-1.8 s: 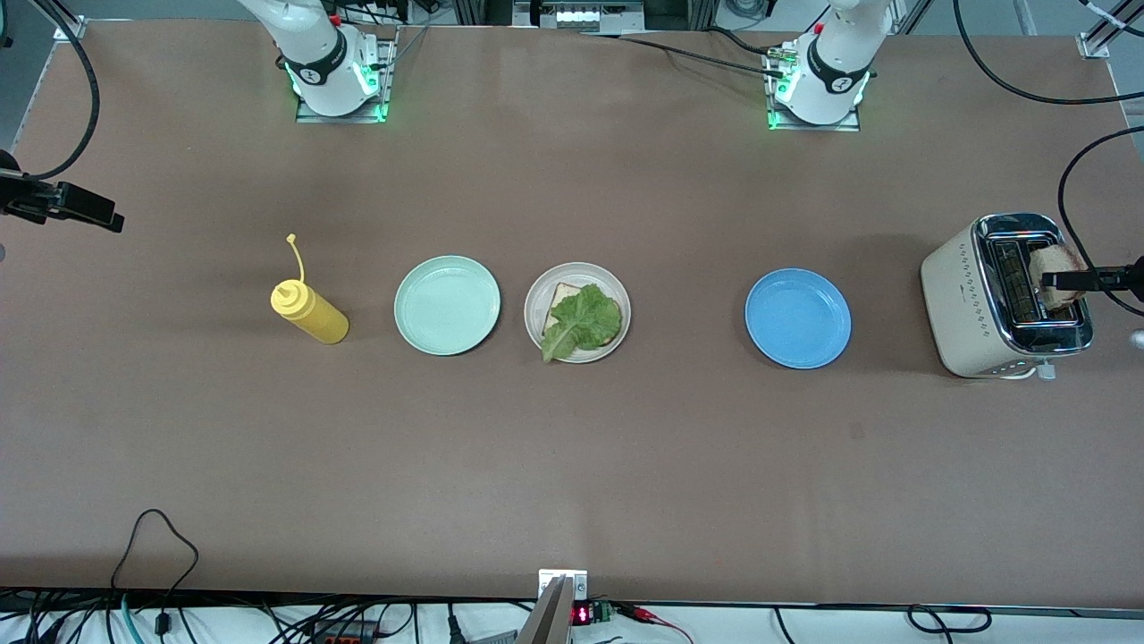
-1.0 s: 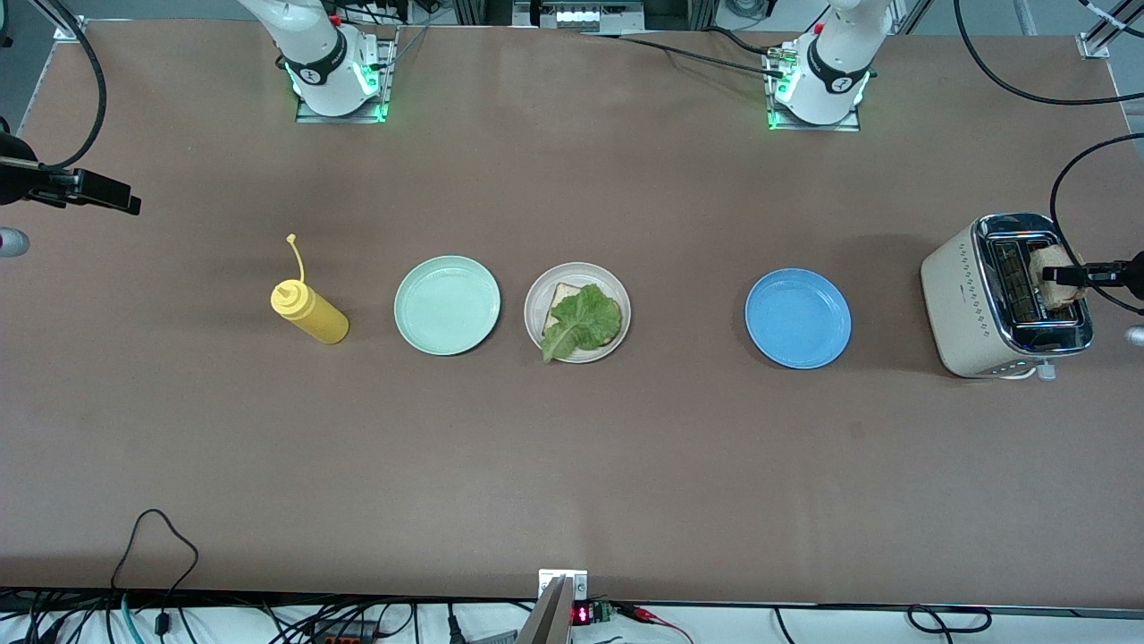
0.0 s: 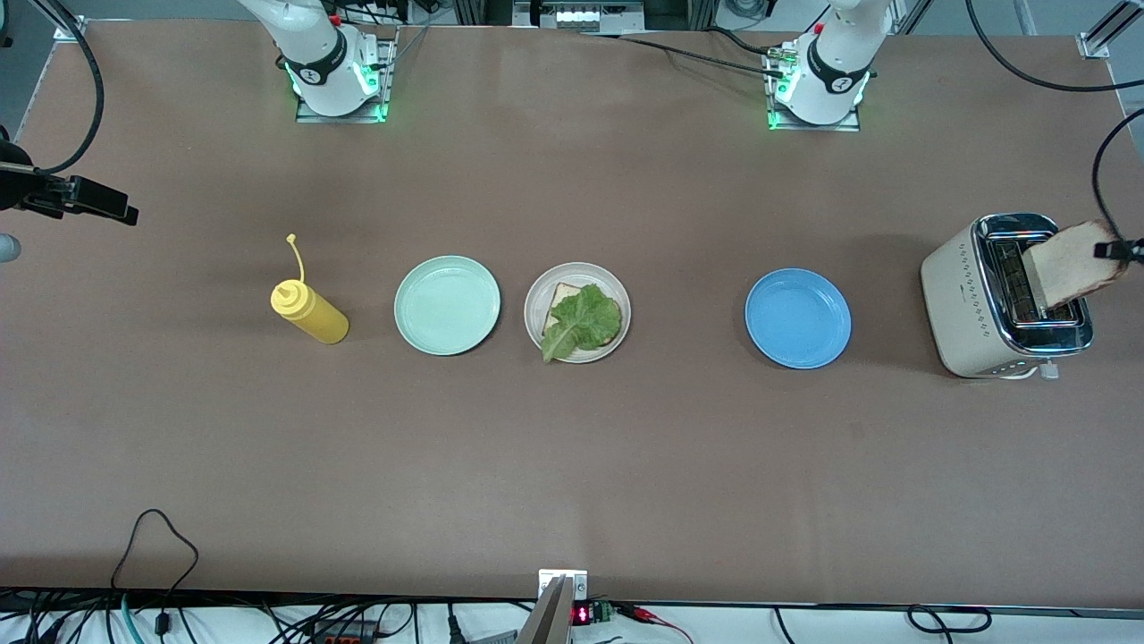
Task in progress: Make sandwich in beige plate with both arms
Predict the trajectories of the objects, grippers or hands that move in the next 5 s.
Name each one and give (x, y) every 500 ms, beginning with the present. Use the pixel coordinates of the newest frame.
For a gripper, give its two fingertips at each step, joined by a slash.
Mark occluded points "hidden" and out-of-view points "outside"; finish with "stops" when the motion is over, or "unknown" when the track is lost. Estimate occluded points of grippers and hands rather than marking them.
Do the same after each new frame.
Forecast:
toasted bread slice: (1072, 265) (1087, 242) (968, 241) (852, 250) (741, 266) (629, 282) (604, 289) (580, 296) stops
robot's left gripper: (1097, 250)/(1103, 250) (1114, 223)/(1120, 225) (1000, 225)/(1005, 228) (864, 223)/(870, 226) (729, 242)/(735, 244) (640, 264)/(645, 266) (601, 259)/(606, 260) (591, 284)/(595, 285) (594, 293)/(596, 294) stops

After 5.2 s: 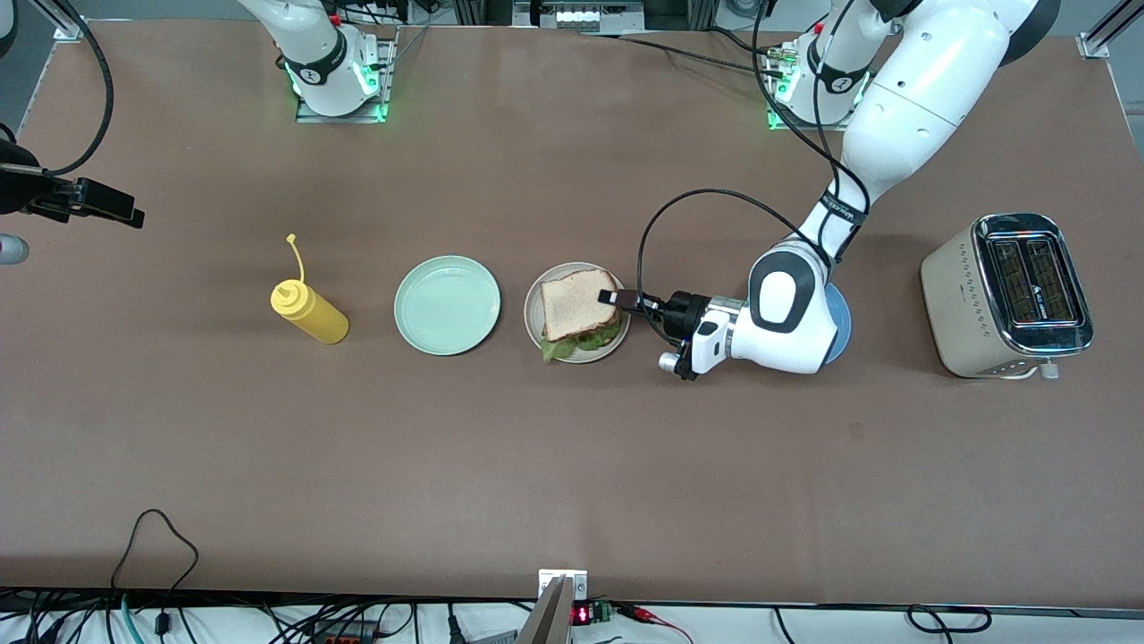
robot's left gripper: (598, 295)/(600, 297) (597, 296)/(599, 297) (596, 295)/(598, 296) (596, 294)/(600, 298) (597, 300)/(614, 312) (604, 306)/(621, 318) (637, 324)/(656, 340) (698, 307)/(724, 331) (780, 293)/(823, 316) (856, 319)/(910, 336) (978, 321)/(1047, 327)

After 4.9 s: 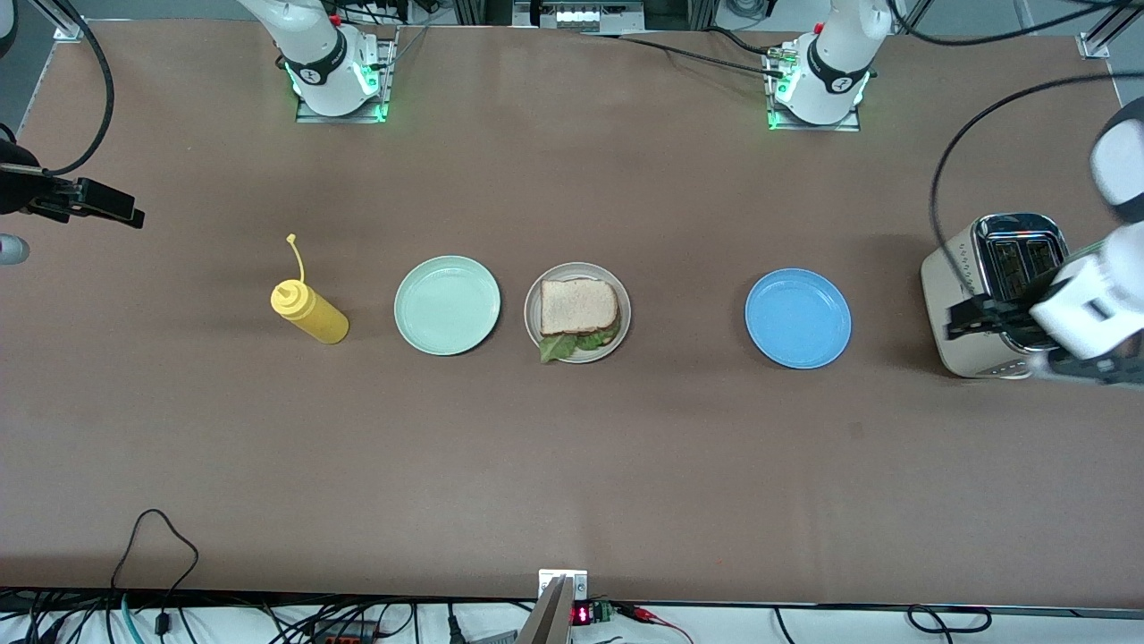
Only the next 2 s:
robot's left gripper: (945, 333)/(1011, 341) (995, 282)/(1067, 283) (980, 259)/(1050, 258) (979, 233)/(1050, 233) (970, 217)/(1041, 217)

